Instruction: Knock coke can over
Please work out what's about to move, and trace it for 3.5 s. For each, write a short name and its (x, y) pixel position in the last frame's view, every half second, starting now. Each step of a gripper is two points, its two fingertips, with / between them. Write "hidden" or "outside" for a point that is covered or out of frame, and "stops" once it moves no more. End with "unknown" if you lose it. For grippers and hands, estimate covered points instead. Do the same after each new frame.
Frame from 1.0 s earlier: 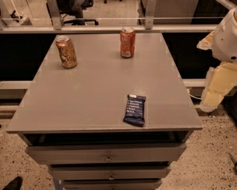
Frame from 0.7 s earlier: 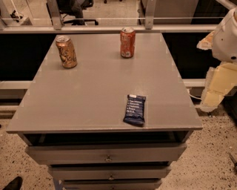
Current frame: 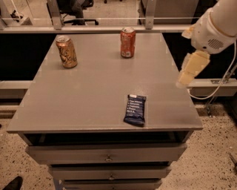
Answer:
red coke can: (128, 43) (128, 43) (128, 43) (128, 43) (128, 43) (126, 43) (114, 48) (103, 59)
robot gripper: (180, 86)/(183, 35) (162, 68)/(171, 25) (145, 57)/(158, 22) (132, 52)/(146, 23) (124, 52)/(136, 29) (117, 53)/(127, 30) (111, 52)/(117, 27) (112, 54)/(111, 23)

